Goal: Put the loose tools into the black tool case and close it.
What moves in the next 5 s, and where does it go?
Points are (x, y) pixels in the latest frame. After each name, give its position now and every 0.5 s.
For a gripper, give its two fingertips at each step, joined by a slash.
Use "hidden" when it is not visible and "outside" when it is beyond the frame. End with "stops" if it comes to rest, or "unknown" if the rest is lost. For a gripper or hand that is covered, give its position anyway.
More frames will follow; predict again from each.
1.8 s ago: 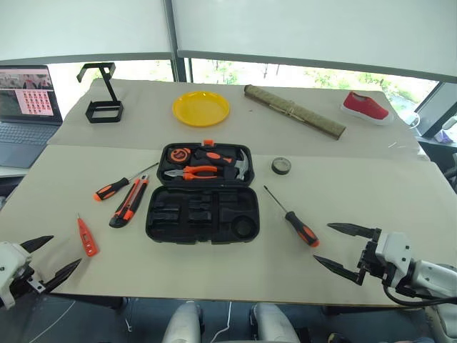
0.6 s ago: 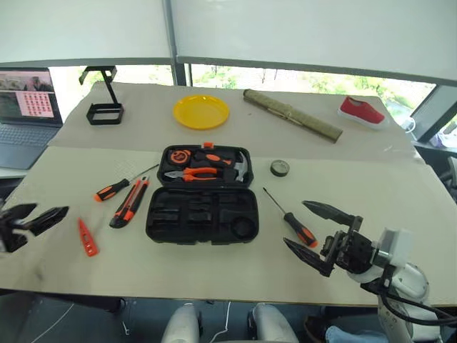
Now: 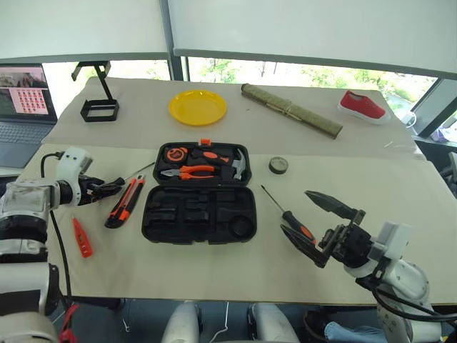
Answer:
black and orange screwdriver: (116, 184) (151, 180) (187, 193) (191, 192) (193, 191) (192, 191) (195, 193) (193, 193) (190, 194) stops
black and orange screwdriver: (292, 220) (293, 220) (292, 219) (294, 220) (295, 220) (295, 220) (297, 222) (296, 222) (293, 222) (297, 220) (264, 208)
orange voltage tester: (82, 237) (84, 236) (82, 236) (84, 235) (86, 235) (86, 234) (91, 233) (90, 235) (88, 237) hidden hidden
left gripper: (122, 179)/(122, 189) (157, 180)/(153, 188) (181, 194)/(179, 199) (187, 191)/(183, 198) (197, 183)/(195, 187) (198, 184)/(197, 188) (203, 189)/(201, 193) (166, 202)/(166, 223) (148, 211)/(147, 249) (157, 216)/(157, 256) (144, 215)/(150, 251)
right gripper: (304, 191)/(280, 224) (295, 191)/(276, 227) (282, 189)/(266, 224) (278, 189)/(261, 224) (276, 190)/(259, 224) (282, 190)/(264, 220) (305, 187)/(283, 214) (336, 218)/(313, 242) (335, 227)/(313, 249) (311, 216)/(299, 231) (272, 207)/(268, 219)

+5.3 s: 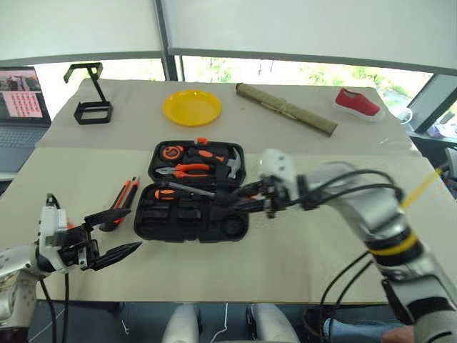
black and orange screwdriver: (183, 194) (186, 192) (184, 193) (184, 193) (182, 193) (179, 194) (175, 195) (169, 199) stops
black and orange screwdriver: (221, 196) (210, 203) (209, 200) (209, 200) (208, 202) (205, 203) (202, 204) (196, 206) stops
orange and black utility knife: (120, 205) (123, 203) (122, 204) (121, 204) (120, 205) (116, 206) (113, 208) (107, 212) stops
black tape roll: (273, 165) (277, 164) (276, 164) (275, 164) (273, 164) (269, 163) (266, 162) (258, 163) stops
black tool case: (193, 192) (197, 190) (195, 191) (195, 191) (193, 191) (190, 192) (187, 193) (180, 195) stops
left gripper: (132, 210)/(143, 242) (124, 222)/(137, 252) (126, 225)/(139, 254) (126, 226)/(140, 256) (125, 224)/(140, 253) (124, 222)/(140, 250) (123, 220)/(139, 247) (123, 221)/(139, 247) stops
right gripper: (230, 191)/(230, 207) (216, 199)/(218, 210) (215, 194)/(217, 206) (212, 189)/(214, 208) (206, 185)/(203, 198) (200, 191)/(199, 201) (195, 198)/(195, 203) (188, 201)/(188, 205) (184, 202)/(184, 206) (181, 202)/(181, 205) (178, 204)/(178, 207)

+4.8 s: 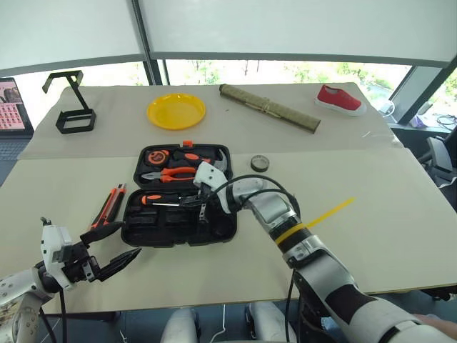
black and orange screwdriver: (170, 199) (172, 198) (172, 198) (167, 196) (166, 196) (167, 195) (163, 197) (168, 196) (172, 195) (175, 193) (179, 193)
black and orange screwdriver: (196, 206) (198, 205) (197, 205) (193, 204) (192, 203) (193, 203) (189, 205) (195, 204) (200, 203) (202, 202) (205, 202)
orange voltage tester: hidden hidden hidden hidden hidden hidden hidden (66, 250) (67, 249) (71, 246) (77, 242)
orange and black utility knife: (108, 212) (109, 211) (109, 210) (106, 211) (106, 211) (107, 211) (102, 214) (108, 211) (112, 209) (114, 208) (120, 206)
black tape roll: (260, 164) (262, 164) (262, 163) (259, 163) (259, 163) (261, 163) (257, 163) (262, 163) (266, 164) (269, 165) (273, 166)
black tool case: (181, 195) (183, 195) (183, 195) (178, 193) (177, 193) (178, 192) (174, 194) (178, 193) (182, 192) (185, 191) (189, 191)
left gripper: (125, 223)/(142, 248) (127, 223)/(143, 248) (130, 220)/(146, 245) (130, 223)/(145, 248) (129, 226)/(144, 251) (129, 227)/(143, 253) (127, 230)/(141, 256) (110, 230)/(126, 254) (32, 279)/(40, 282) (25, 270)/(53, 261) (60, 252)/(81, 242)
right gripper: (179, 202)/(179, 205) (177, 209)/(176, 212) (188, 203)/(188, 206) (186, 199)/(186, 203) (183, 197)/(183, 201) (183, 194)/(183, 198) (176, 197)/(176, 200) (187, 183)/(184, 196) (252, 191)/(243, 221) (253, 197)/(248, 239) (245, 198)/(241, 242)

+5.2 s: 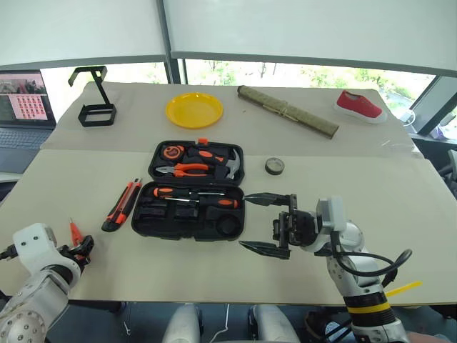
orange voltage tester: (79, 241) (81, 194) (153, 193) (169, 205) (168, 205) (166, 205) (167, 205) (168, 205) (165, 207) (166, 206) (170, 205)
left gripper: (77, 245)/(91, 237) (80, 198)/(90, 199) (145, 193)/(148, 202) (163, 205)/(161, 211) (163, 205)/(162, 212) (163, 204)/(163, 210) (171, 202)/(170, 206) (176, 201)/(175, 204) (153, 204)/(156, 210) (73, 215)/(95, 228) (65, 231)/(93, 235)
right gripper: (242, 198)/(239, 242) (253, 198)/(248, 242) (264, 197)/(257, 237) (262, 198)/(253, 237) (263, 198)/(253, 237) (263, 198)/(253, 237) (263, 198)/(254, 237) (263, 199)/(254, 237) (263, 200)/(254, 238) (263, 197)/(254, 235) (262, 197)/(250, 237)

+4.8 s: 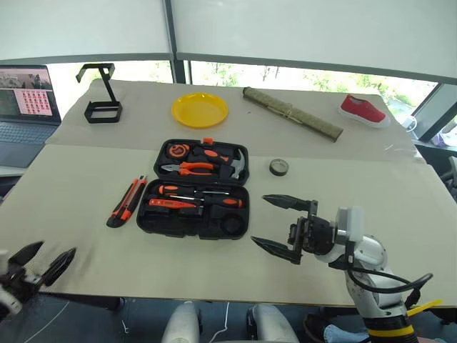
black and orange screwdriver: (186, 191) (181, 192) (182, 191) (182, 191) (181, 192) (179, 195) (181, 197) (181, 197) (182, 197) (185, 199) (182, 199)
orange voltage tester: (172, 204) (166, 206) (167, 206) (168, 205) (167, 205) (166, 209) (167, 212) stops
orange and black utility knife: (127, 202) (121, 205) (137, 209) (159, 217) (173, 220) (172, 224) (176, 229) stops
left gripper: (44, 241)/(76, 248) (106, 211)/(125, 210) (132, 208)/(144, 212) (157, 212)/(162, 224) (173, 210)/(173, 230) (172, 214)/(171, 233) (177, 212)/(173, 237) (178, 213)/(177, 220) (185, 220)/(183, 223) (189, 223)/(185, 228) (157, 192)/(165, 211)
right gripper: (261, 197)/(251, 237) (262, 198)/(250, 237) (264, 201)/(252, 240) (266, 204)/(256, 245) (266, 208)/(258, 249) (263, 206)/(256, 247) (261, 202)/(256, 242) (260, 198)/(254, 237) (261, 195)/(252, 233) (262, 195)/(253, 231) (318, 200)/(299, 223)

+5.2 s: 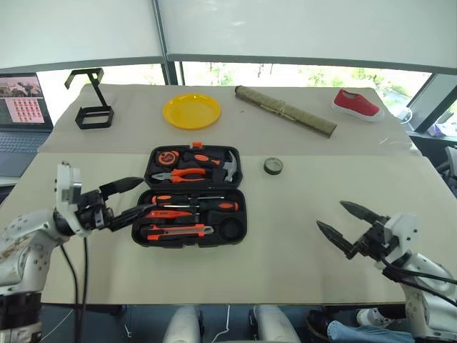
black tape roll: (273, 166) (273, 164) (271, 164) (266, 160) (248, 190) (233, 215) (224, 217) (228, 225) stops
left gripper: (145, 179)/(157, 204) (140, 180)/(151, 206) (143, 184)/(155, 214) (145, 194)/(154, 226) (138, 215)/(145, 250) (134, 227)/(140, 264) (134, 231)/(141, 267) (135, 232)/(142, 267) (128, 218)/(135, 243) (104, 178)/(112, 181) (144, 183)/(146, 185)
right gripper: (339, 202)/(316, 220) (283, 150)/(266, 172) (272, 157)/(263, 179) (264, 163)/(259, 169) (245, 196)/(241, 203) (230, 223)/(227, 231) (223, 226)/(219, 234) (229, 229)/(228, 245) (236, 217)/(239, 236) (255, 184)/(253, 188) (241, 184)/(239, 187)

